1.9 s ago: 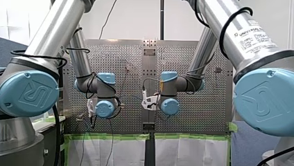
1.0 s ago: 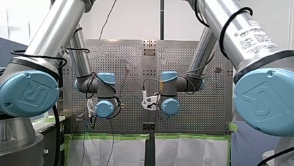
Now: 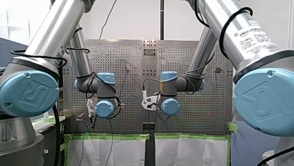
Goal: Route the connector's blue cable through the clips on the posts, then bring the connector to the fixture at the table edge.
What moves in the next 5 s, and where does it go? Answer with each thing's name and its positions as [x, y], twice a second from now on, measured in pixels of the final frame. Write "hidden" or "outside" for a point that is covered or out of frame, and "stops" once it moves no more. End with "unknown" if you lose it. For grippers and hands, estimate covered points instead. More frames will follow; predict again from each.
blue cable with connector: [112, 124] [112, 124] [112, 124] [112, 124] [112, 124] [111, 125] [111, 126] [113, 123] [116, 121] [115, 119] [115, 114]
robot's left gripper: [115, 101] [115, 101] [115, 101] [115, 101] [115, 101] [116, 102] [116, 104] [119, 98] [124, 95] [123, 92] [121, 87]
robot's right gripper: [158, 98] [158, 98] [158, 98] [158, 98] [158, 98] [158, 98] [159, 109] [159, 109] [159, 109] [163, 104] [161, 90]

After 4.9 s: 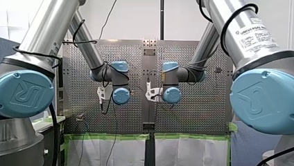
blue cable with connector: [115, 115] [114, 111] [114, 107] [108, 103] [108, 102] [107, 101] [106, 101] [106, 101] [107, 101] stops
robot's left gripper: [121, 88] [120, 85] [118, 80] [111, 75] [112, 71] [111, 70] [111, 69] [112, 69] stops
robot's right gripper: [162, 93] [160, 74] [161, 68] [159, 71] [156, 68] [157, 70] [159, 70] [159, 70] [161, 70] [163, 70] [164, 70]

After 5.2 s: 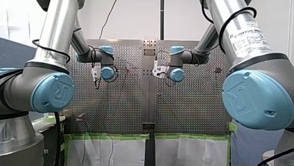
blue cable with connector: [108, 101] [110, 101] [112, 101] [114, 101] [117, 102] [120, 102] [121, 102] stops
robot's left gripper: [113, 69] [111, 72] [115, 71] [121, 69] [121, 69] [121, 68] [122, 68] [122, 69] [121, 69] [122, 69] [128, 66]

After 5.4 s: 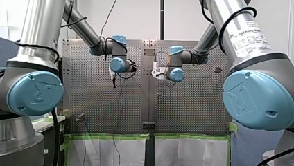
robot's left gripper: [134, 67] [132, 65] [133, 68] [133, 69] [131, 69] [133, 68] [133, 68] [134, 68] [133, 68] [136, 68] [139, 75]

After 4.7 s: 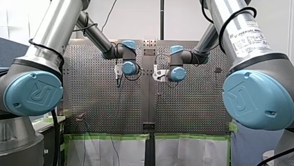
blue cable with connector: [119, 102] [116, 104] [114, 107] [114, 109] [113, 111] [114, 113] [114, 115] [117, 116] stops
robot's left gripper: [136, 70] [139, 78] [140, 82] [142, 86] [143, 88] [145, 93] [145, 97] [145, 97] [146, 96] stops
robot's right gripper: [164, 77] [166, 77] [168, 80] [171, 84] [175, 87] [177, 95] [177, 99] [179, 98] [178, 97] [179, 97] [182, 98]

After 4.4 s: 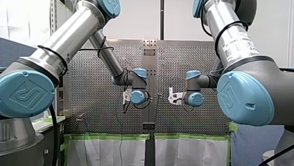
robot's left gripper: [146, 96] [148, 97] [150, 98] [150, 96] [150, 97] [149, 95] [149, 93] [148, 92] [152, 95] [154, 97] [155, 96]
robot's right gripper: [179, 97] [182, 98] [185, 97] [187, 96] [187, 96] [188, 95] [189, 93] stops

